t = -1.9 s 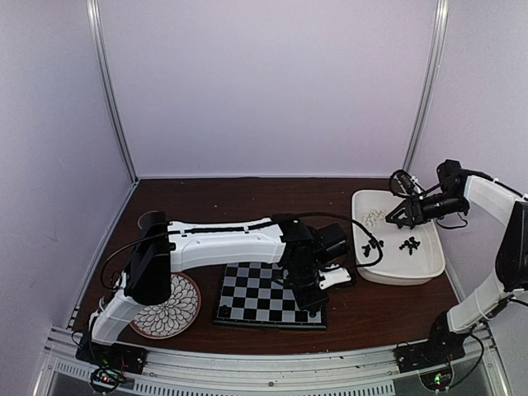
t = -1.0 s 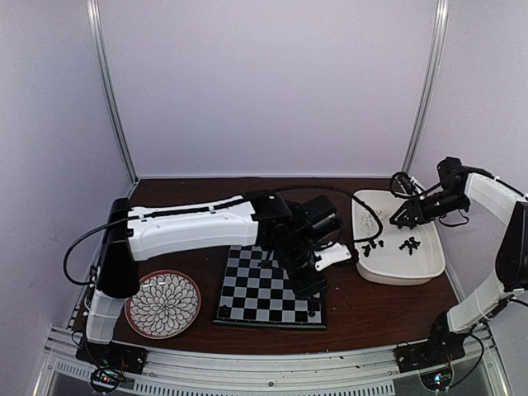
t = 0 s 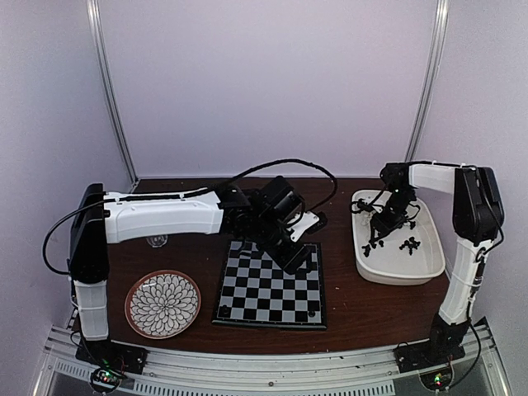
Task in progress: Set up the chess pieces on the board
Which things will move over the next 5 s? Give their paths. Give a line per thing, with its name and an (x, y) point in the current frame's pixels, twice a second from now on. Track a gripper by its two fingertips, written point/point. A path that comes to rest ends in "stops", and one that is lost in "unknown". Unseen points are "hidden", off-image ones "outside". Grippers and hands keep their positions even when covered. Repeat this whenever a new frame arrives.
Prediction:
black chess piece: (372, 243) (373, 243) (373, 229) (373, 201) (356, 170) (349, 156) (350, 153) (350, 152) (350, 152) (335, 163) (293, 204)
left gripper: (292, 273)/(306, 262) (292, 273)/(306, 262) (299, 263)/(313, 252) (317, 240)/(329, 229) (336, 201)/(347, 191) (345, 181)/(354, 173) (347, 175)/(353, 167) (347, 171)/(352, 162) (347, 166)/(351, 156) (332, 171)/(335, 165) (289, 208)/(292, 203)
right gripper: (370, 240)/(375, 243) (371, 241)/(375, 243) (371, 227)/(374, 230) (370, 196)/(372, 200) (354, 165)/(355, 170) (348, 150)/(349, 156) (348, 147)/(350, 153) (349, 147)/(350, 153) (349, 147)/(351, 153) (371, 153)/(372, 160) (381, 172)/(381, 178)

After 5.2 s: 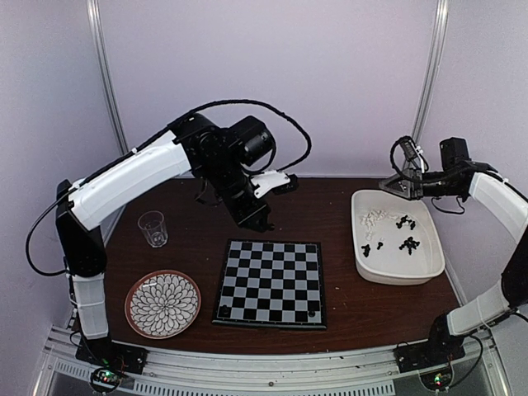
black chess piece: (270, 227) (240, 282) (239, 300) (237, 311) stops
left gripper: (266, 230)/(269, 226) (236, 283)/(241, 281) (236, 300)/(241, 298) (234, 311)/(240, 309) (233, 311)/(239, 309) (237, 301)/(244, 300) (249, 269)/(261, 267) (277, 248)/(290, 244) (294, 242)/(307, 236) (291, 246)/(306, 239) (291, 247)/(306, 240)
right gripper: (380, 182)/(380, 187) (378, 191)/(380, 195) (378, 191)/(380, 196) (378, 191)/(380, 196) (378, 191)/(380, 196) (379, 190)/(381, 194) (384, 185)/(386, 190) (386, 213)/(387, 218) (379, 238)/(382, 242) (367, 246)/(372, 249) (370, 248)/(374, 251)

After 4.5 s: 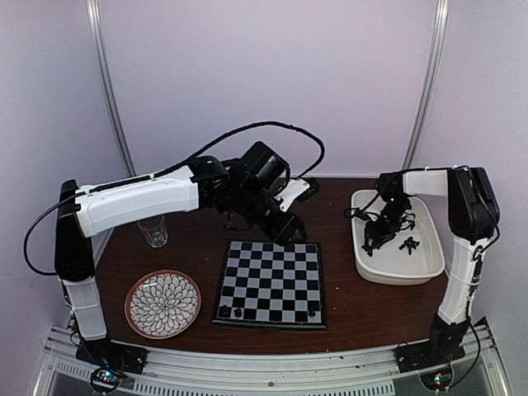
black chess knight: (369, 252) (370, 254) (372, 257) (373, 260) (372, 259) (374, 249) (371, 226) (355, 216) (351, 219) stops
left gripper: (291, 247)/(306, 239) (291, 247)/(306, 240) (291, 248)/(306, 240) (290, 248)/(305, 240) (290, 248)/(305, 240) (291, 247)/(305, 239) (307, 234)/(318, 227) (337, 215)/(343, 209) (343, 219)/(348, 211) (347, 221)/(350, 216) (348, 222)/(350, 218)
right gripper: (366, 247)/(371, 249) (370, 248)/(374, 251) (373, 250)/(377, 254) (377, 252)/(379, 256) (374, 255)/(377, 259) (375, 248)/(378, 251) (373, 225)/(375, 230) (358, 216)/(360, 222) (353, 219)/(355, 225) stops

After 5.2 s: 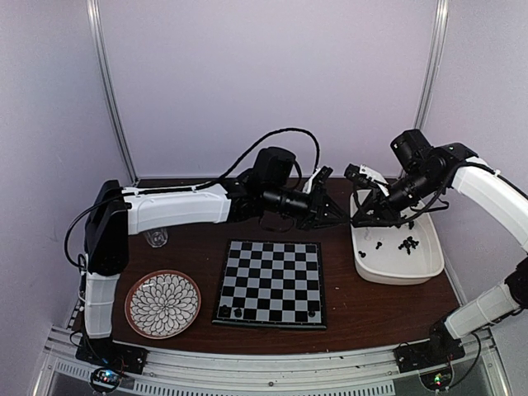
black chess knight: (350, 220) (332, 237) (298, 276) (294, 299) (299, 308) (300, 312) (301, 314) stops
left gripper: (348, 222)/(350, 219) (329, 237)/(332, 235) (294, 276)/(300, 273) (291, 299)/(297, 296) (295, 307)/(301, 305) (297, 311)/(303, 309) (298, 313)/(304, 312) (294, 308)/(304, 306) (285, 281)/(299, 276) (286, 259)/(300, 252) (292, 262)/(307, 254)
right gripper: (351, 219)/(354, 227) (372, 201)/(374, 206) (370, 222)/(372, 227) (369, 228)/(371, 232) (369, 228)/(370, 232) (369, 228)/(370, 232) (368, 229)/(370, 233) (368, 229)/(371, 233) (375, 228)/(378, 232) (390, 232)/(395, 235) (402, 240)/(406, 242)

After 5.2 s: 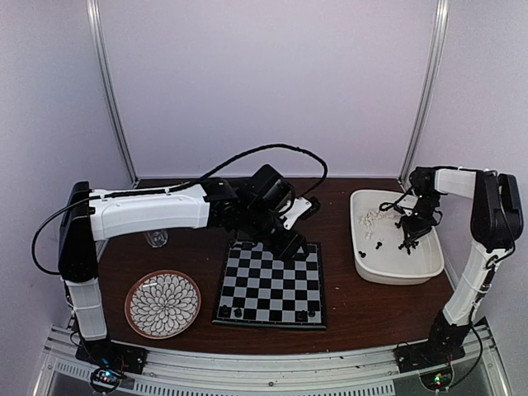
black chess pawn: (408, 251) (408, 251) (408, 251) (405, 229) (379, 176) (357, 148) stops
left gripper: (292, 262)/(308, 254) (292, 263)/(309, 254) (291, 265)/(307, 256) (293, 259)/(309, 250) (324, 205)/(334, 196) (345, 174)/(354, 164) (354, 161)/(358, 153) (357, 155)/(360, 149) stops
right gripper: (404, 243)/(409, 245) (404, 248)/(410, 248) (405, 249)/(409, 248) (402, 225)/(406, 226) (376, 169)/(378, 173) (355, 138)/(356, 145) (353, 134)/(354, 140) stops

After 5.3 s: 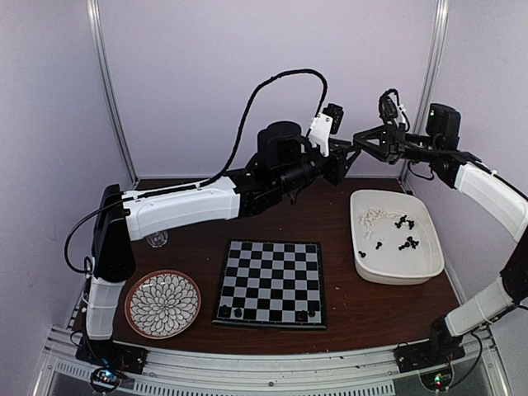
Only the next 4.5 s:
black chess pawn: (355, 145) (355, 144) (344, 148) (288, 195) (238, 240) (227, 279) (222, 302) (227, 300) stops
left gripper: (360, 152)/(356, 146) (357, 150)/(357, 146) (343, 158)/(343, 153) (284, 201)/(287, 196) (233, 242)/(238, 239) (223, 280)/(228, 278) (219, 302)/(224, 300) (223, 300)/(229, 298) stops
right gripper: (353, 135)/(354, 142) (354, 134)/(355, 142) (368, 137)/(366, 148) (374, 155)/(374, 163) (380, 171)/(381, 176) stops

